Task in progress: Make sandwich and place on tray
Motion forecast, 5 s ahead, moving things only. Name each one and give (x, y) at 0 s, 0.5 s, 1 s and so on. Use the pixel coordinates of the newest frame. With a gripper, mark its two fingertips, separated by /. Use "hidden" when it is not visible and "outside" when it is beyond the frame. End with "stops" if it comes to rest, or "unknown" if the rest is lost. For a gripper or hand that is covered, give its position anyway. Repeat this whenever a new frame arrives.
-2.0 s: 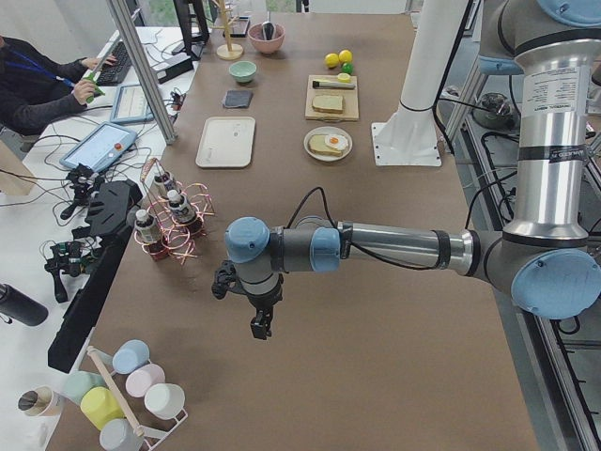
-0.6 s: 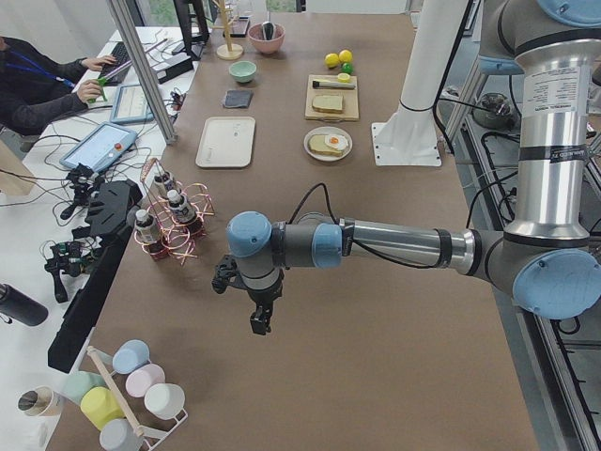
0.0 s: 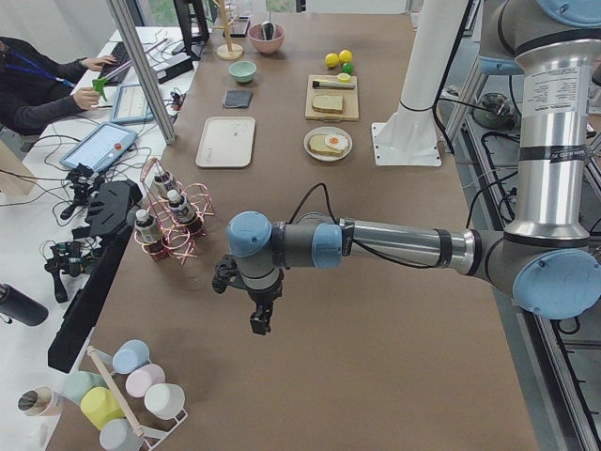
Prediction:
robot's left gripper: (267, 330)/(278, 297) (266, 329)/(278, 297) (266, 321)/(277, 288) (260, 309)/(272, 278) (246, 284)/(263, 255) (234, 264)/(254, 237) (240, 243)/(257, 217) (252, 224)/(265, 199) (260, 213)/(271, 188) stops
robot's right gripper: (305, 11)/(304, 2) (305, 11)/(304, 3) (305, 12)/(305, 4) (306, 13)/(306, 5) (305, 12)/(303, 4) (297, 9)/(294, 2) (293, 22)/(291, 14) (298, 52)/(298, 44) (315, 80)/(316, 72) (320, 94)/(320, 88) (318, 99)/(318, 94)

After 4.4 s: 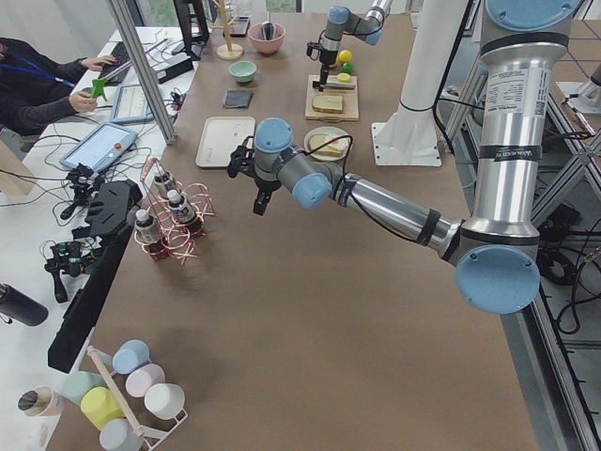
plain bread slice: (328, 103) (328, 103) (328, 103) (328, 103) (328, 103) (328, 103) (327, 102) (328, 109) (332, 121) (334, 130) (327, 132)
robot's right gripper: (321, 91)/(321, 84) (318, 99)/(318, 94) (318, 98)/(318, 93) (319, 98)/(319, 94) (319, 100)/(319, 96) (319, 98)/(319, 97) (318, 94)/(318, 93) (317, 97)/(317, 96) (322, 109)/(322, 108) (327, 122)/(327, 122) (319, 124)/(319, 123)

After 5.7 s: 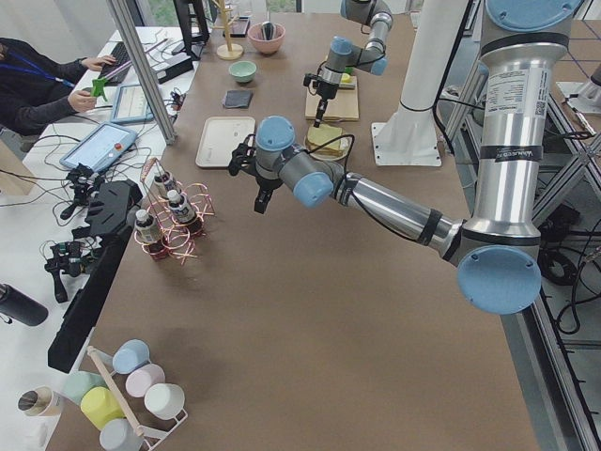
robot's left gripper: (262, 209)/(272, 185) (262, 210)/(272, 185) (262, 209)/(272, 185) (263, 202)/(273, 178) (271, 174)/(278, 151) (284, 152)/(289, 131) (293, 151)/(297, 131) (309, 154)/(312, 135) (317, 156)/(320, 145) (321, 161)/(323, 151) (322, 163)/(324, 155)
robot's right gripper: (316, 128)/(316, 127) (319, 130)/(319, 130) (316, 127)/(316, 123) (300, 105)/(303, 99) (285, 82)/(286, 72) (284, 49)/(282, 38) (291, 20)/(287, 10) (299, 11)/(297, 3) (302, 9)/outside stops

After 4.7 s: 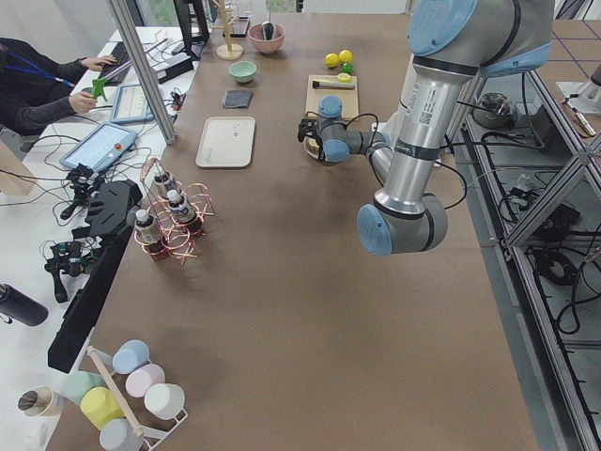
plain bread slice: (326, 140) (326, 140) (326, 140) (326, 140) (314, 138) (289, 135) (263, 133) (235, 131) (226, 132) stops
round white plate: (328, 144) (328, 144) (328, 144) (328, 144) (316, 142) (291, 138) (265, 136) (236, 135) (227, 136) stops
bread slice with fried egg: (328, 144) (328, 144) (328, 144) (328, 144) (328, 144) hidden hidden (227, 135) stops
robot's left gripper: (321, 162)/(323, 152) (322, 164)/(324, 156) (323, 165)/(324, 157) (323, 162)/(323, 161) (319, 157)/(319, 157) (295, 150)/(295, 150) (252, 149)/(253, 149) (223, 148)/(223, 148) (219, 148)/(219, 148) (215, 151)/(220, 142) (226, 156)/(234, 138)

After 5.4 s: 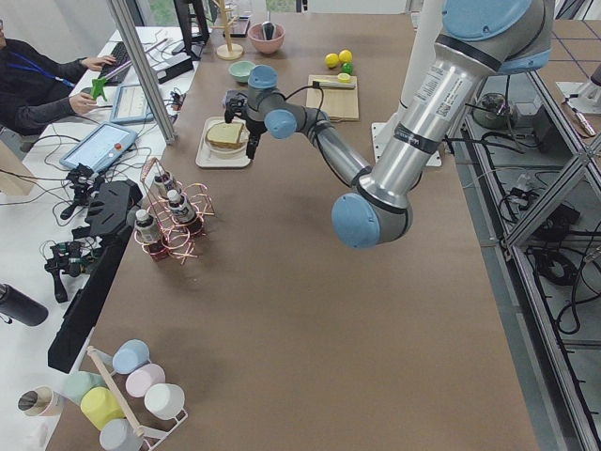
robot's left gripper: (253, 160)/(259, 142) (258, 196)/(268, 177) (249, 283)/(267, 258) (262, 340)/(281, 309) (282, 363)/(298, 328) (292, 373)/(306, 337) stops

